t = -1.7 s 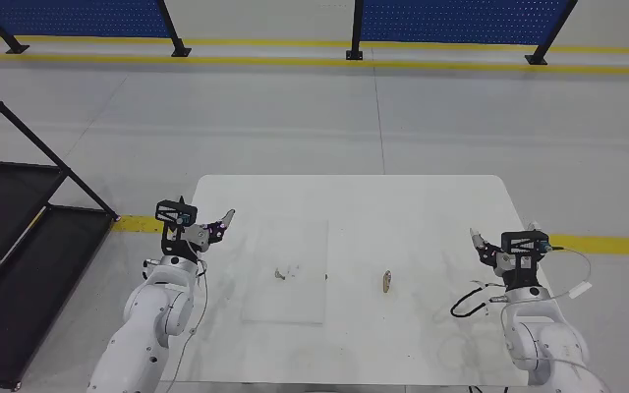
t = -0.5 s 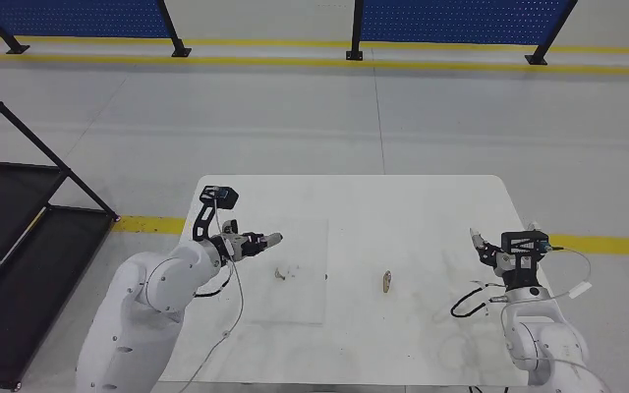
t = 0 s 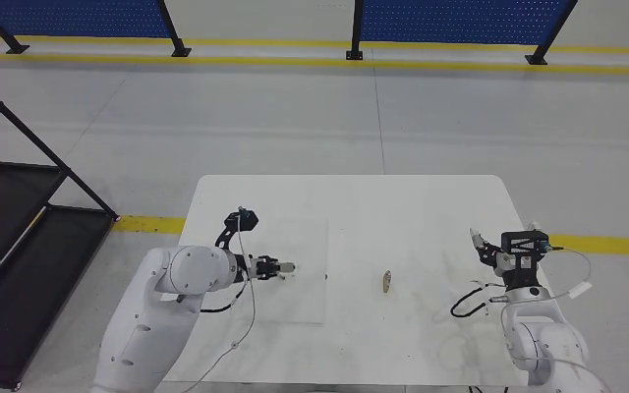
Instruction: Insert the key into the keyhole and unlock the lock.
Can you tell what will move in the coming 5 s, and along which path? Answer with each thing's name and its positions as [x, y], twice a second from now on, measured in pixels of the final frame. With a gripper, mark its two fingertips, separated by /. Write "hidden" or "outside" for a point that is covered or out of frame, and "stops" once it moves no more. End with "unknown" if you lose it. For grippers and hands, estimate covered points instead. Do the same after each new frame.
small silver key: [279, 274] hidden hidden [279, 274] [279, 275] [279, 275] [283, 275] [288, 274] [268, 268] stops
robot's left gripper: [249, 267]/[296, 266] [253, 276]/[300, 275] [267, 272]/[290, 273] [274, 274]/[288, 275] [277, 276]/[285, 276] [277, 276]/[284, 276] [280, 274]/[280, 274] [288, 273]/[288, 273] [268, 268]/[268, 268] stops
robot's right gripper: [468, 230]/[535, 227] [468, 230]/[535, 227] [468, 230]/[535, 227] [468, 230]/[535, 227] [468, 230]/[535, 227] [468, 230]/[535, 227] [468, 230]/[535, 227] [468, 230]/[535, 227] [468, 230]/[535, 227] [468, 230]/[535, 227] [428, 249]/[486, 232]

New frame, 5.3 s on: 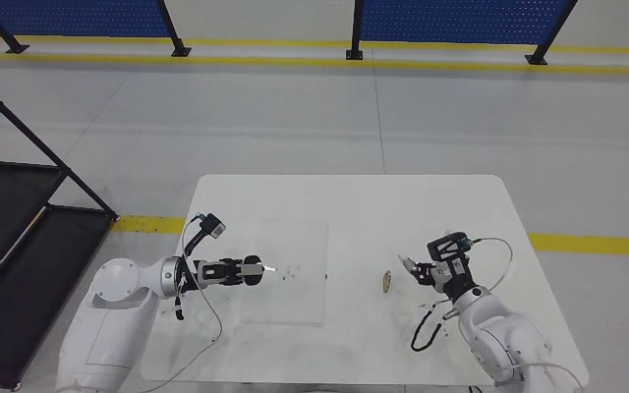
brass padlock: [386, 281] [386, 281] [386, 281] [386, 281] [386, 281] [386, 281] [386, 281] [385, 282] [376, 276] [364, 275] [362, 272]
robot's right gripper: [396, 258]/[450, 237] [374, 270]/[427, 254] [370, 273]/[423, 257] [367, 277]/[419, 259] [361, 280]/[412, 261] [364, 293]/[409, 276] [374, 285]/[395, 279] [382, 283]/[384, 283] [374, 276]/[375, 276] [355, 275]/[355, 276] [354, 273]/[354, 273]

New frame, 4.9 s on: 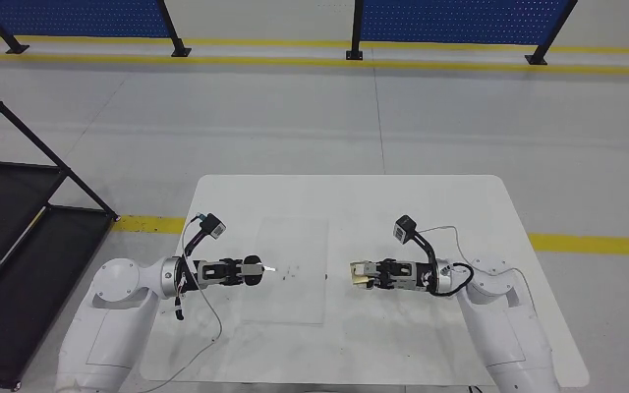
small silver key: [265, 268] [265, 268] [265, 268] [265, 268] [284, 271] [303, 273] [321, 273] [331, 265] [336, 265] [338, 262] [340, 260]
robot's left gripper: [265, 268]/[265, 268] [265, 268]/[265, 268] [265, 268]/[265, 268] [265, 268]/[265, 268] [268, 266]/[268, 266] [301, 274]/[301, 274] [321, 272]/[321, 272] [331, 266]/[331, 266] [335, 263]/[335, 263] [335, 263]/[335, 263] [338, 258]/[338, 258]

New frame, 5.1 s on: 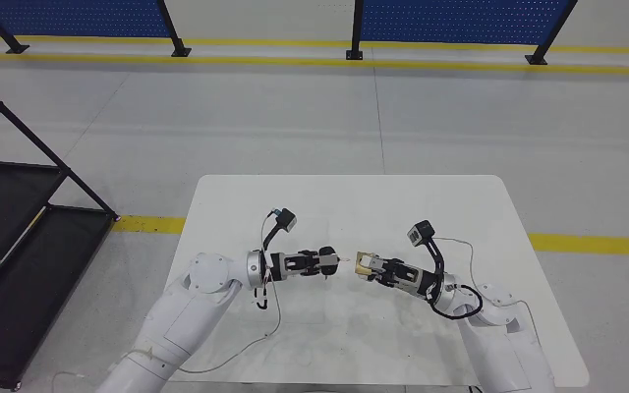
small silver key: [340, 259] [345, 261] [347, 260] [332, 259] [330, 258] [319, 254] [309, 250] [306, 246] [306, 246] [308, 260] [311, 275]
robot's left gripper: [339, 258]/[339, 258] [345, 261]/[345, 261] [345, 260]/[345, 260] [331, 259]/[331, 259] [327, 257]/[327, 257] [311, 253]/[311, 253] [309, 250]/[309, 250] [304, 246]/[305, 246] [307, 246]/[307, 246] [309, 248]/[309, 248] [310, 279]/[310, 279]

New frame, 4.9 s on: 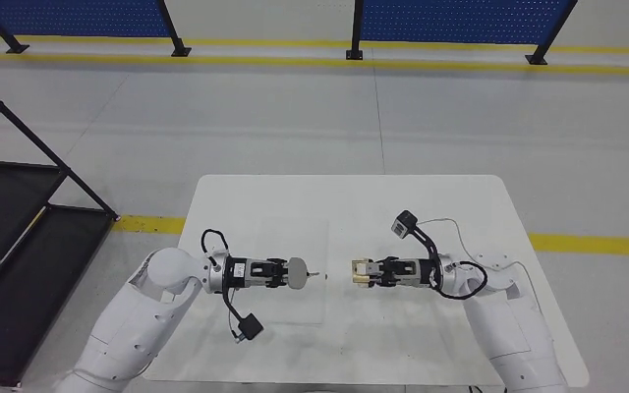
small silver key: [310, 274] [317, 279] [319, 279] [324, 283] [327, 286] [328, 285] [330, 284] [332, 284] [333, 281] [336, 275] [339, 269]
brass padlock: [364, 272] [357, 274] [356, 275] [353, 279] [349, 284] [348, 285] [347, 285] [346, 286] [348, 283] [350, 278] [353, 273]
robot's left gripper: [309, 276]/[309, 276] [317, 280]/[317, 281] [318, 281]/[318, 281] [321, 286]/[321, 286] [326, 286]/[326, 286] [327, 285]/[327, 285] [329, 285]/[329, 285] [332, 284]/[332, 284] [333, 282]/[333, 284] [295, 241]/[309, 279] [284, 205]/[300, 271]
robot's right gripper: [355, 273]/[355, 273] [349, 275]/[349, 275] [348, 276]/[348, 276] [345, 284]/[345, 284] [342, 286]/[342, 286] [341, 286]/[341, 287] [340, 287]/[340, 288] [338, 289]/[338, 289] [338, 289]/[338, 289] [343, 278]/[343, 279] [345, 275]/[345, 275]

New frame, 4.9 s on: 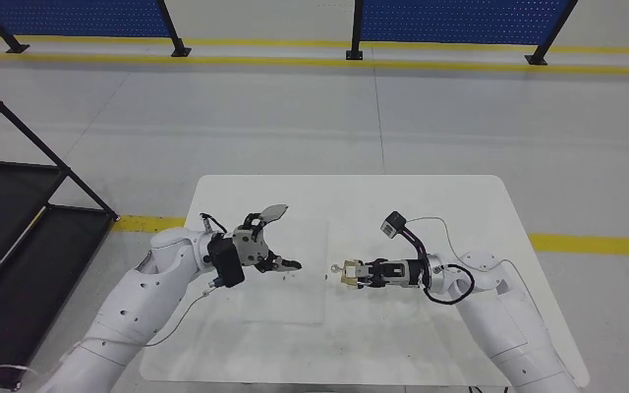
robot's left gripper: [284, 205]/[300, 271] [276, 187]/[290, 256] [294, 217]/[306, 258] [295, 229]/[307, 264] [312, 248]/[307, 257] [328, 255]/[330, 258] [330, 269]/[331, 266] [333, 269]/[334, 267] [336, 267]/[336, 266] stops

